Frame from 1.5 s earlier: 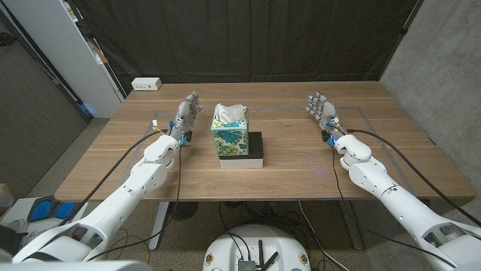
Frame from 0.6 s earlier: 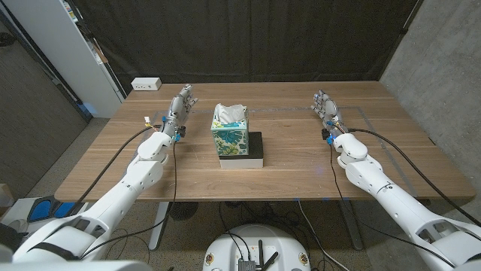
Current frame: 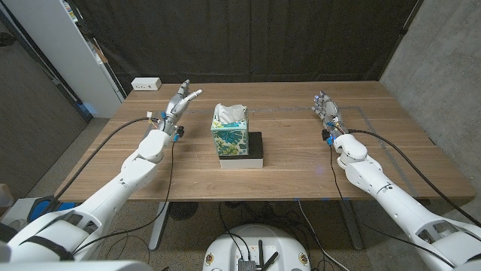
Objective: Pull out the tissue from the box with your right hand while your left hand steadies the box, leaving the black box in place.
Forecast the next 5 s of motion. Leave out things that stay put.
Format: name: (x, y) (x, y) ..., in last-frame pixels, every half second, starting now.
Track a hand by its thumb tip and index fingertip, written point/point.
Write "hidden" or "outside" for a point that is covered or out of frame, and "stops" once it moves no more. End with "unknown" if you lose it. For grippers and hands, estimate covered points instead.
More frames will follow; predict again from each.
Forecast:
left robot hand: (201, 91)/(188, 81) (204, 94)/(188, 81) (206, 97)/(189, 82) (206, 101)/(188, 84) (205, 105)/(186, 87) (204, 108)/(185, 91) (204, 112)/(184, 94) (203, 115)/(184, 96) (203, 118)/(183, 99) (202, 122)/(183, 102) (202, 126)/(184, 105)

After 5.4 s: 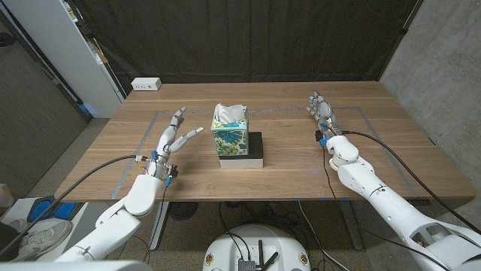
left robot hand: (203, 129)/(185, 108) (202, 132)/(185, 111) (203, 136)/(186, 114) (204, 138)/(188, 115) (207, 140)/(193, 115) (212, 141)/(202, 116) (217, 141)/(211, 116) (222, 142)/(217, 116) (225, 143)/(222, 115) (228, 142)/(223, 116) (226, 138)/(222, 112)

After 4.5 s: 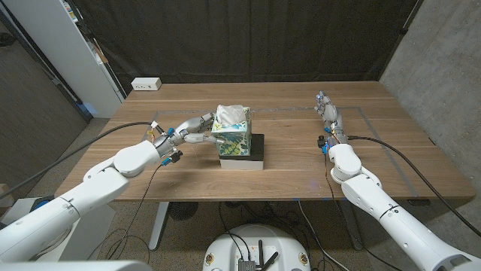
green leaf-patterned tissue box: (232, 133) (231, 130) (229, 127) (228, 123) (227, 119) (225, 117) stops
white tissue: (231, 114) (229, 110) (228, 105) (227, 100) (226, 95) (225, 93) stops
left robot hand: (228, 142)/(223, 116) (226, 138)/(222, 112) (224, 134)/(220, 108) (222, 129)/(219, 105) (221, 126)/(218, 99) (219, 123)/(216, 96) stops
right robot hand: (321, 91)/(317, 96) (321, 92)/(318, 97) (322, 92)/(319, 97) (322, 93)/(319, 98) (323, 93)/(320, 98) (324, 93)/(321, 98) (324, 95)/(321, 100) (325, 97)/(322, 102) (327, 100)/(323, 105) (328, 103)/(324, 108) (329, 106)/(325, 111)

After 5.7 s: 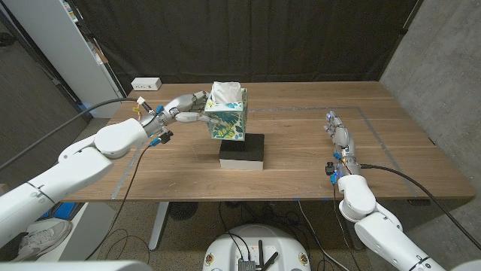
right robot hand: (331, 111)/(328, 115) (333, 114)/(329, 117) (331, 113)/(328, 117) (330, 107)/(324, 111) (330, 98)/(321, 103) (331, 88)/(321, 95) (334, 79)/(323, 87) (337, 70)/(325, 79) (340, 62)/(328, 71) (341, 57)/(329, 66) (331, 57)/(323, 64)

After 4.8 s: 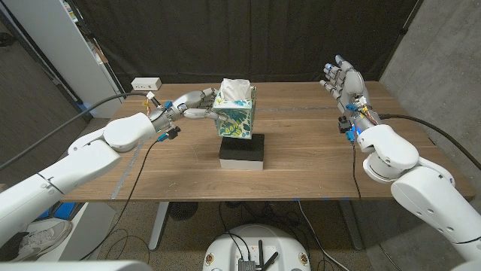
right robot hand: (337, 56)/(327, 66) (321, 59)/(318, 61) (307, 61)/(310, 56) (300, 63)/(306, 53) (296, 64)/(302, 52) (284, 62)/(289, 50) (271, 64)/(277, 52) (260, 66)/(266, 54) (253, 72)/(259, 59) (246, 79)/(252, 63) (240, 86)/(245, 68)

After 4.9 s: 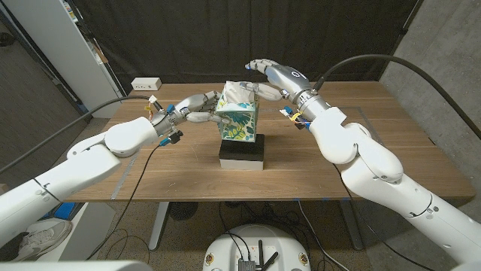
white tissue: (238, 93) (238, 93) (238, 93) (236, 93) (236, 91) (236, 89) (237, 84) (239, 79) (240, 72) (242, 67) (243, 63)
right robot hand: (240, 84)/(246, 66) (239, 90)/(242, 74) (242, 96)/(242, 83) (243, 96)/(243, 89) (242, 91)/(241, 86) (242, 84)/(241, 80) (244, 75)/(242, 70) (247, 64)/(246, 59) (251, 53)/(250, 49) (256, 44)/(256, 39) (259, 39)/(259, 33)

